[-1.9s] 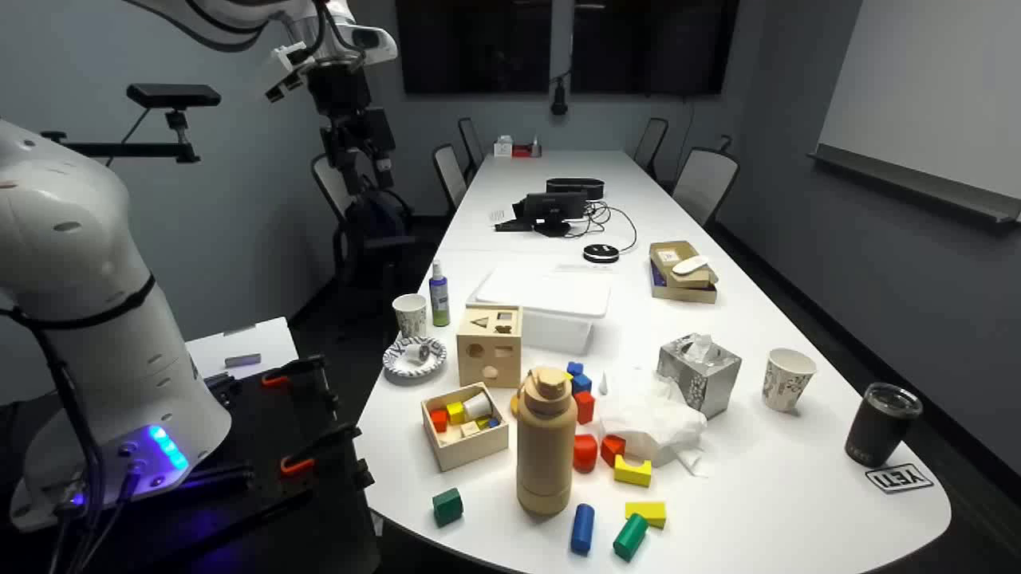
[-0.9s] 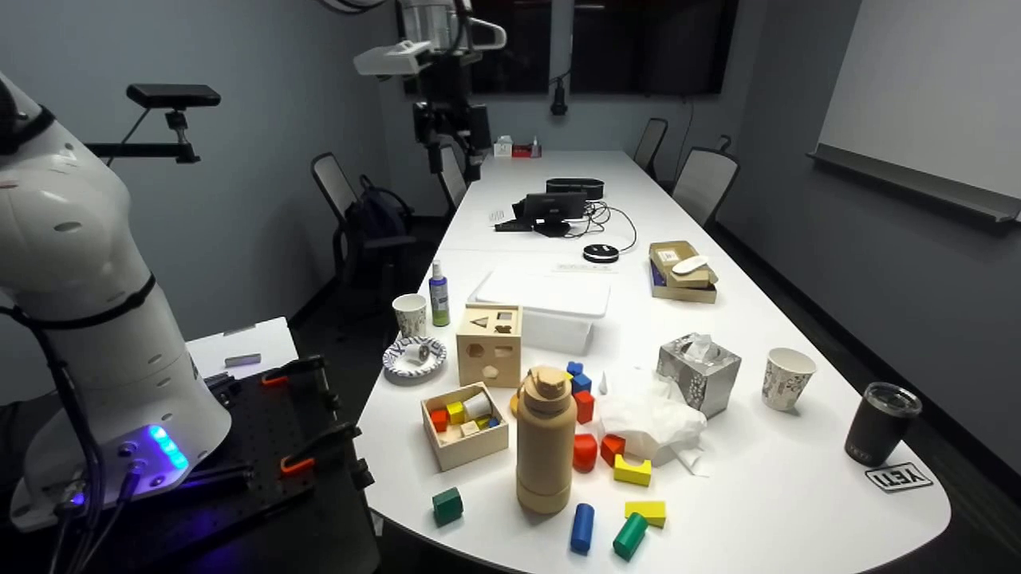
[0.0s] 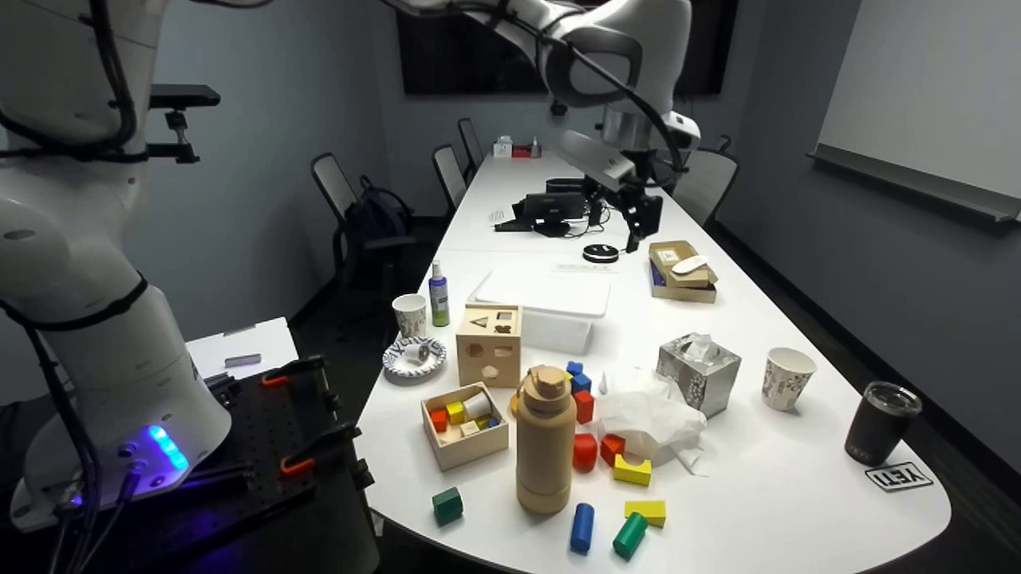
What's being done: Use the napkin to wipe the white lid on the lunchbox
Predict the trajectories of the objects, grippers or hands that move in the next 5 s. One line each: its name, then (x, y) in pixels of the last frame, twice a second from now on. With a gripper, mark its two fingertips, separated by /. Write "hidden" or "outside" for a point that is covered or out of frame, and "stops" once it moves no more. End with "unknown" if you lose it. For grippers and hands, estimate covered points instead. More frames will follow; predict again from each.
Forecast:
white paper napkin: (649, 416) (649, 416) (649, 416) (649, 416) (649, 420) (649, 423) (649, 419) (646, 393) (634, 334) (609, 288) (578, 285)
gripper: (630, 249)/(595, 225) (664, 334)/(632, 304) (663, 375)/(633, 346) (659, 411)/(630, 379) (644, 440)/(626, 418) (636, 424)/(635, 423) (638, 424)/(637, 424) (642, 382)/(641, 381) (635, 299)/(635, 299) (606, 255)/(605, 254) (568, 264)/(568, 263)

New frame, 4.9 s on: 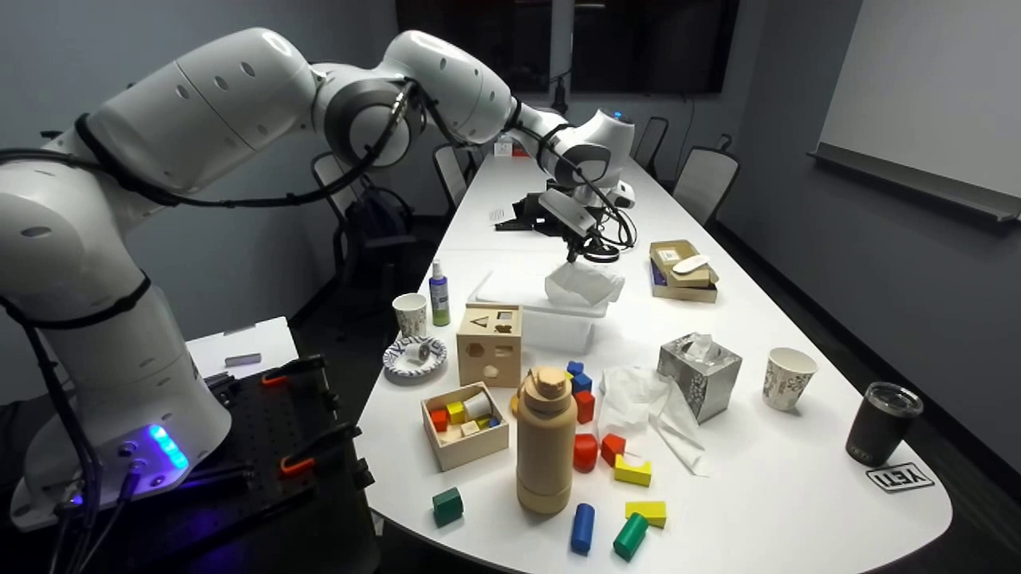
white paper napkin: (582, 285) (553, 280) (523, 276) (528, 283) (556, 284) (562, 287) (548, 290) (531, 290) (540, 289) (549, 289) (556, 291)
gripper: (573, 261)/(572, 260) (537, 271)/(536, 271) (509, 251)/(509, 251) (526, 259)/(526, 259) (564, 266)/(564, 266) (571, 269)/(571, 269) (533, 291)/(533, 291) (504, 286)/(504, 286) (506, 283)/(506, 282) (535, 279)/(535, 279) (564, 289)/(563, 289)

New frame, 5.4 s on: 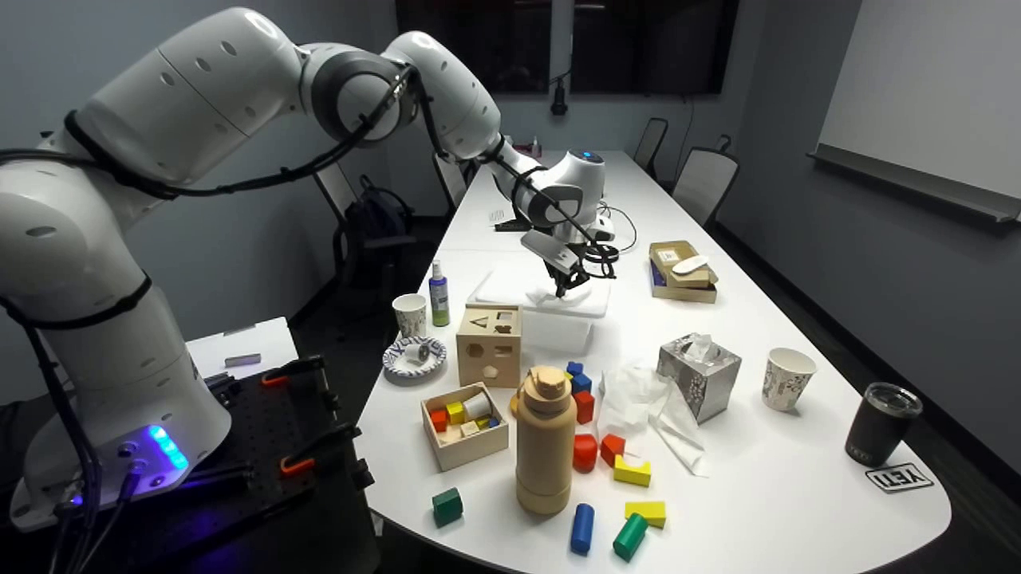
white paper napkin: (558, 295) (546, 293) (534, 291) (529, 290) (544, 291) (560, 292) (595, 304) (641, 322) (650, 354) (644, 390) (643, 401)
gripper: (561, 295)/(561, 295) (530, 302)/(530, 302) (507, 295)/(507, 294) (517, 290)/(517, 290) (545, 288)/(545, 288) (572, 286)/(572, 286) (590, 251)/(590, 251) (648, 275)/(648, 274) (648, 322)/(648, 322) (657, 348)/(656, 346) (679, 315)/(665, 298)

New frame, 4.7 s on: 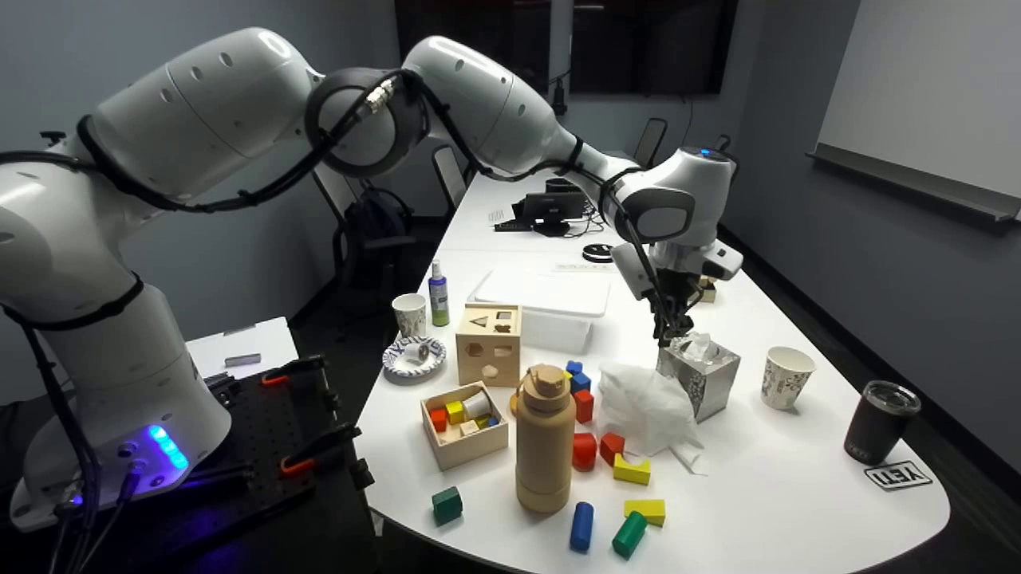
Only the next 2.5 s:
gripper: (664, 347)/(659, 340) (678, 287)/(658, 268) (627, 210)/(596, 196) (570, 208)/(538, 197) (546, 223)/(514, 212) unknown

